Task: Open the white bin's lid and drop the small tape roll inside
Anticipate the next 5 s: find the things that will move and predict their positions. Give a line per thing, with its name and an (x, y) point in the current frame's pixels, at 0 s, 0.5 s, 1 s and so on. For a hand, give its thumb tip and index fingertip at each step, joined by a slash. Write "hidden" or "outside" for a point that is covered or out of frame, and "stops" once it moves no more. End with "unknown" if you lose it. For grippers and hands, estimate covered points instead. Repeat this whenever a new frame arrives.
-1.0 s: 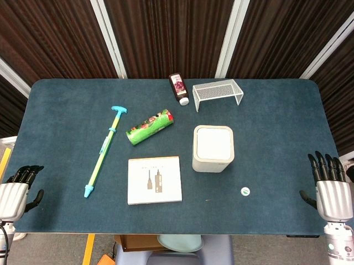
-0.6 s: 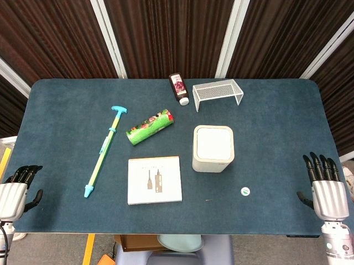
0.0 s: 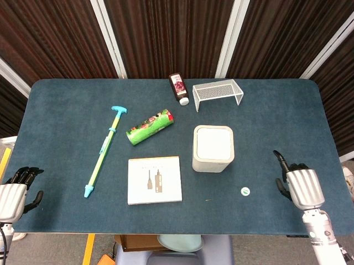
white bin lid: (213, 144) (213, 144) (213, 144) (214, 143) (216, 128) stops
right robot hand: (278, 179)/(274, 151) (239, 169)/(230, 146) (233, 171)/(223, 149) (234, 171)/(224, 148) (242, 161)/(233, 137) (284, 178)/(288, 142) (275, 193)/(269, 166) (265, 198)/(259, 178) (257, 198)/(252, 181) (251, 198)/(246, 184) (248, 198)/(243, 186)

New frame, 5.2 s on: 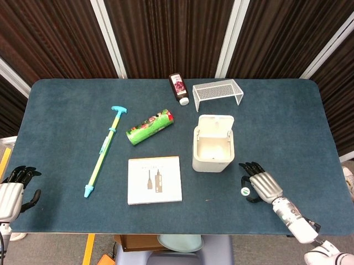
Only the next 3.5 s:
small white and green tape roll: (245, 192) (245, 192) (247, 190) (252, 181) (249, 165) (231, 152) (224, 147) hidden
right robot hand: (247, 198)/(243, 186) (247, 197)/(243, 187) (249, 195)/(246, 184) (253, 186)/(250, 175) (250, 171)/(248, 159) (233, 158)/(230, 146) (231, 159)/(225, 140) (238, 164)/(228, 137)

